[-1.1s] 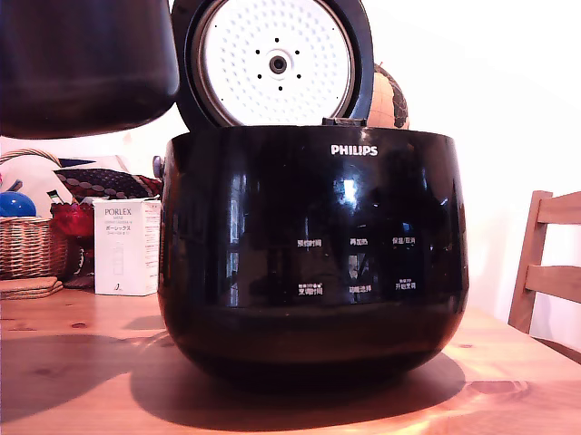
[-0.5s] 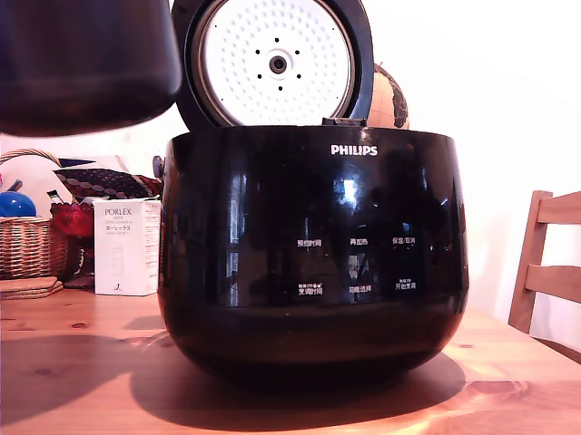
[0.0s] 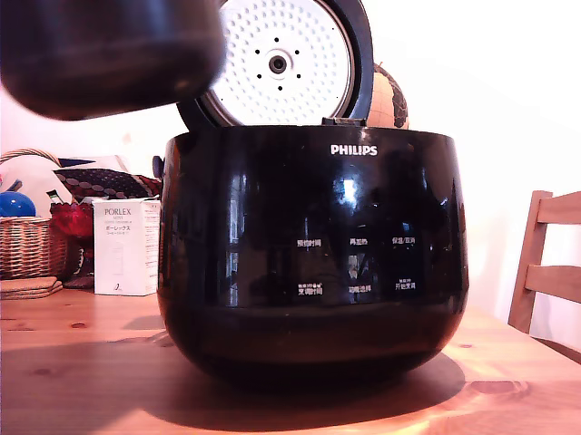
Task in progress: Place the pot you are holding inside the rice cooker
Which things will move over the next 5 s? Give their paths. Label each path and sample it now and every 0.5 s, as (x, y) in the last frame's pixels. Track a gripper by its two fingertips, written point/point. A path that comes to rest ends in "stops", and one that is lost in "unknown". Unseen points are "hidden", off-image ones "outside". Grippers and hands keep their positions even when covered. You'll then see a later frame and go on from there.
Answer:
dark inner cooking pot: (109, 38) (177, 14) (256, 32) (288, 90) (293, 127) (302, 148) (302, 157) (302, 159) (303, 159) (307, 190) (307, 190)
black robot gripper: outside outside outside (187, 65)/(198, 62) (196, 90)/(205, 88) (202, 109)/(211, 108) (203, 113)/(212, 113) (203, 114)/(212, 114) (203, 117)/(213, 116) (202, 142)/(223, 140) (202, 132)/(211, 138)

